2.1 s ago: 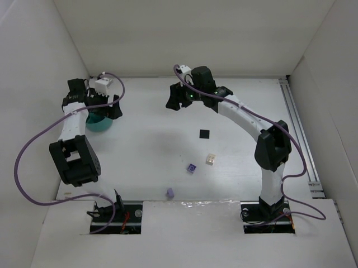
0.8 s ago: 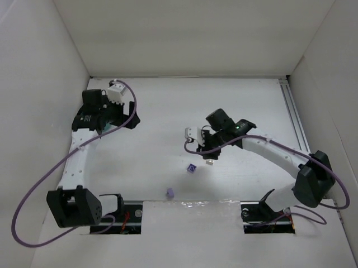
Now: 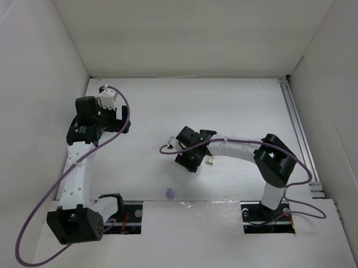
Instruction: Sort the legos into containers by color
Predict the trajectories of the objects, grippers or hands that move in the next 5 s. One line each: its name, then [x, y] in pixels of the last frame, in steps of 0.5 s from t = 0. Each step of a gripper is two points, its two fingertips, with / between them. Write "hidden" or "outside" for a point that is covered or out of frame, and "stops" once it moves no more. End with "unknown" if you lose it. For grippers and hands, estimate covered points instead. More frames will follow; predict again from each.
purple square lego brick: hidden hidden [191, 112] [170, 110] [162, 110] [155, 111] [150, 112] [148, 113] [137, 109] [123, 105] hidden
robot's left gripper: [109, 119]/[130, 123] [108, 121]/[128, 124] [134, 127]/[143, 125] [146, 113]/[147, 105] [149, 113]/[148, 102] [150, 115]/[148, 103] [150, 115]/[148, 106] [150, 114]/[148, 108] [150, 115]/[149, 110] [142, 116]/[142, 112] [102, 103]/[107, 101]
robot's right gripper: [190, 171]/[195, 162] [191, 170]/[194, 164] [187, 108]/[190, 103] [164, 116]/[166, 110] [156, 114]/[158, 107] [152, 116]/[154, 109] [146, 116]/[147, 109] [145, 117]/[146, 110] [144, 117]/[145, 111] [151, 125]/[154, 110] [184, 125]/[192, 113]

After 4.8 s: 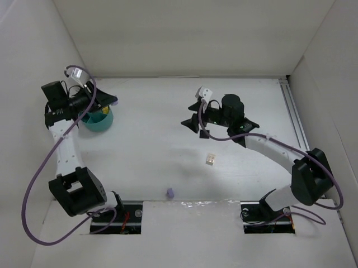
robot's left gripper: [113, 100]/[116, 98] [88, 109]/[94, 107] [89, 113]/[96, 111] [92, 113]/[98, 111] [89, 113]/[99, 110] [77, 98]/[94, 94] [73, 108]/[92, 102] [57, 119]/[77, 111] [60, 121]/[82, 115] [61, 123]/[83, 116] [80, 132]/[98, 128]
robot's right gripper: [181, 122]/[187, 109] [187, 126]/[195, 114] [186, 121]/[193, 110] [184, 121]/[192, 110] [184, 121]/[192, 110] [182, 156]/[182, 147] [185, 184]/[177, 171] [166, 203]/[159, 188] [170, 201]/[165, 186] [168, 196]/[166, 190] [172, 175]/[171, 168]

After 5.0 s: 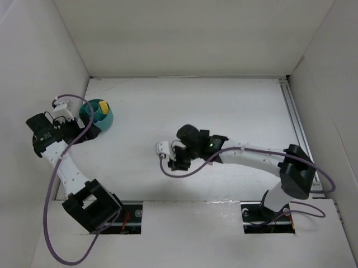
lavender lego brick: hidden [155, 117] [140, 120] [138, 121] [141, 129] [156, 119] [173, 106] [178, 102] [175, 101] [171, 100] [167, 97]
robot's left gripper: [83, 133]/[100, 129] [110, 129]/[114, 123] [124, 136]/[124, 128] [128, 129]/[128, 122] [125, 119]/[126, 114] [122, 66]/[133, 69] [150, 75]/[151, 71] [163, 92]/[163, 87] [171, 99]/[171, 93] stops
robot's right gripper: [171, 170]/[170, 163] [150, 122]/[151, 114] [135, 124]/[136, 117] [131, 123]/[132, 116] [135, 131]/[136, 125] [143, 129]/[144, 122] [169, 105]/[172, 99] [172, 104]/[175, 97] [169, 102]/[171, 95] [164, 102]/[167, 94] [163, 98]/[166, 90]

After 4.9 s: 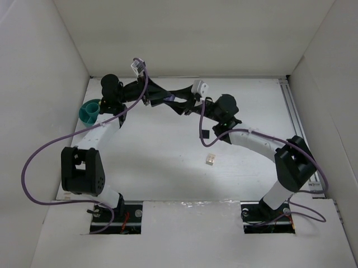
lavender lego brick: [169, 98] [155, 94] [125, 92] [89, 110] [87, 117] [92, 113] [94, 111] [95, 113] [97, 116] hidden hidden
robot's left gripper: [172, 97]/[171, 94] [170, 97]/[170, 94] [127, 88]/[128, 87] [84, 112]/[87, 110] [83, 116]/[86, 113] [92, 109]/[96, 107] [93, 108]/[97, 106] [92, 110]/[96, 108] [94, 114]/[98, 112] [93, 116]/[103, 111] [99, 96]/[112, 92]
robot's right gripper: [163, 99]/[166, 92] [163, 99]/[167, 89] [173, 120]/[178, 105] [175, 121]/[179, 109] [177, 121]/[182, 109] [180, 119]/[185, 107] [179, 117]/[185, 106] [179, 118]/[185, 106] [179, 117]/[184, 106] [179, 117]/[185, 105] [207, 133]/[212, 118]

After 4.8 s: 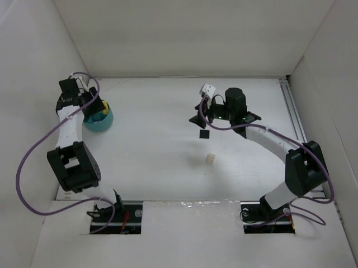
cream lego brick: [210, 159] [210, 159] [210, 159] hidden hidden hidden hidden [164, 112] [153, 111] hidden hidden
robot's left gripper: [95, 112]/[105, 107] [104, 97]/[117, 94] [111, 102]/[123, 99] [112, 103]/[124, 99] [111, 103]/[123, 100] [112, 104]/[124, 100] [119, 108]/[130, 104] [138, 115]/[145, 111] [147, 111]/[152, 108] [147, 109]/[152, 107] [150, 112]/[152, 111]
robot's right gripper: [189, 119]/[195, 108] [217, 147]/[219, 132] [227, 158]/[219, 144] [217, 157]/[206, 148] [217, 164]/[206, 156] [213, 164]/[205, 158] [198, 150]/[193, 145] [156, 112]/[156, 105] [150, 114]/[151, 107] [147, 117]/[148, 109] [146, 116]/[147, 109]

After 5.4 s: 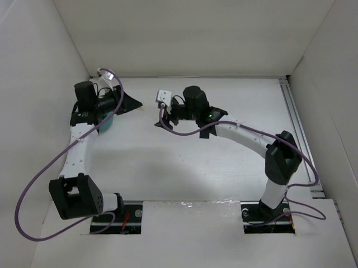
cream lego brick: [140, 107] [99, 98] [94, 101] [92, 104] [91, 107] hidden hidden hidden hidden hidden hidden
robot's left gripper: [139, 104]/[141, 103] [96, 94]/[100, 92] [82, 92]/[87, 90] [86, 99]/[90, 97] [88, 104]/[94, 102] [88, 101]/[100, 96] [101, 69]/[119, 68] [103, 79]/[122, 78] [103, 80]/[122, 79] [103, 81]/[122, 80] [103, 83]/[122, 81]
robot's right gripper: [155, 123]/[158, 107] [179, 120]/[185, 106] [181, 119]/[188, 106] [181, 120]/[189, 108] [181, 121]/[189, 110] [184, 121]/[192, 109] [209, 128]/[213, 114] [210, 138]/[211, 124] [205, 143]/[207, 128] [206, 142]/[208, 129] [206, 140]/[207, 132]

